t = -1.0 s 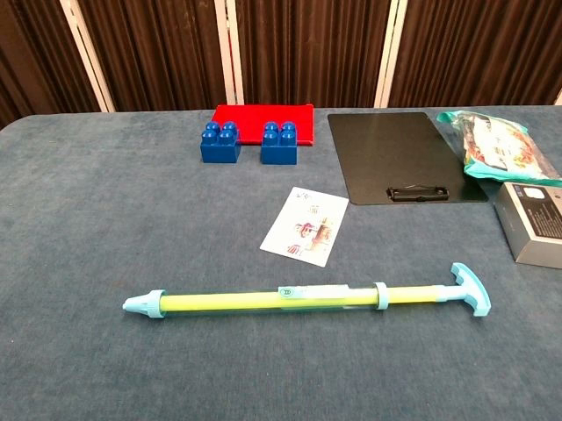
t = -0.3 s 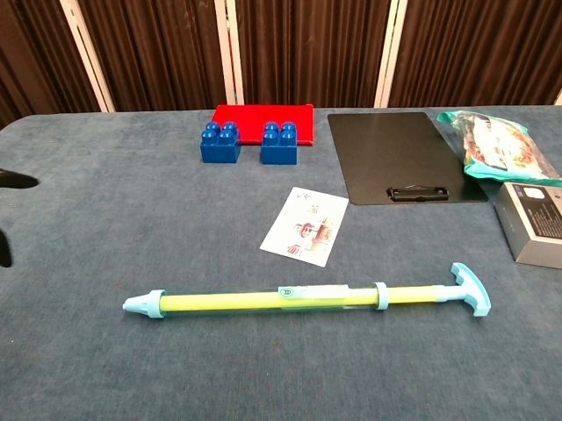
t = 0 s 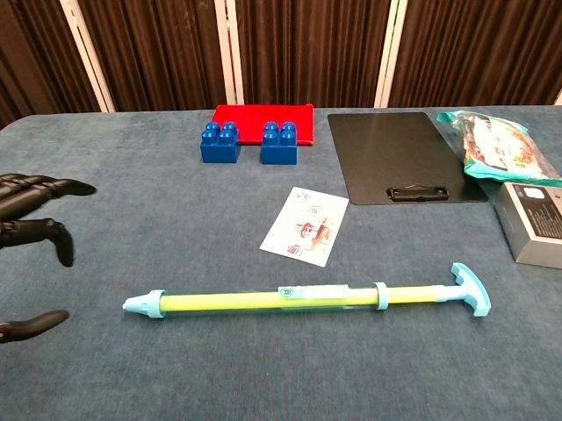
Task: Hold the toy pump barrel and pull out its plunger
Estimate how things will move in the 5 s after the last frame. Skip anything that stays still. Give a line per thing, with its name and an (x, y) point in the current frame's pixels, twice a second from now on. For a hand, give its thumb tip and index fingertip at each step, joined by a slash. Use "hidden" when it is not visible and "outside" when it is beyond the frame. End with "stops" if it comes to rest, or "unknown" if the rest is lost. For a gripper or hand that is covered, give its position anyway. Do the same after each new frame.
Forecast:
blue and yellow toy pump: (307, 297) (307, 297) (307, 297) (307, 297) (302, 284) (314, 286) (342, 327) (350, 340) (358, 347) (371, 363) (367, 364)
left robot hand: (69, 314)/(69, 266) (151, 310)/(149, 267) (175, 307)/(175, 269) (185, 320)/(184, 283) (191, 319)/(183, 292) (210, 327)/(197, 299) (227, 368)/(214, 334) (230, 380)/(218, 345) (234, 389)/(223, 353) (242, 404)/(231, 364) (236, 399)/(226, 361)
right robot hand: outside outside outside outside outside outside (560, 311)/(536, 244) (547, 341)/(513, 271) (530, 352)/(497, 296) (524, 340)/(496, 300) (542, 345)/(515, 312)

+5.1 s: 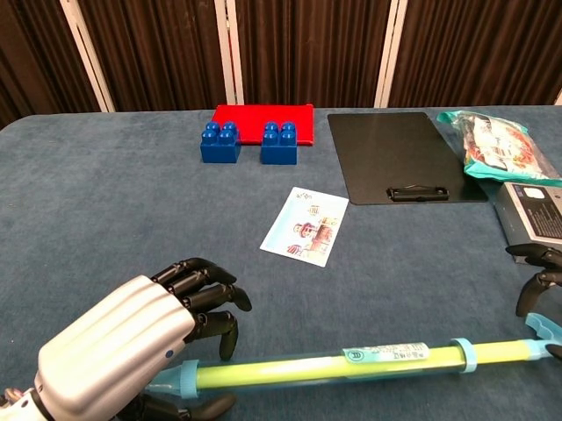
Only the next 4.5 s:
blue and yellow toy pump: (365, 363) (363, 361) (365, 364) (364, 359) (364, 332) (374, 301) (390, 274) (394, 252) (385, 246) (369, 231)
left robot hand: (234, 397)/(225, 360) (233, 395)/(224, 357) (235, 400)/(225, 362) (229, 392)/(221, 355) (213, 376)/(204, 337) (185, 366)/(178, 325) (145, 377)/(140, 330) (94, 392)/(94, 339) (83, 384)/(84, 334) (100, 324)/(117, 260)
right robot hand: (546, 347)/(520, 316) (556, 359)/(530, 328) (554, 362)/(537, 339) (556, 356)/(541, 335) (560, 319)/(551, 297) (560, 281)/(560, 254) outside outside outside outside

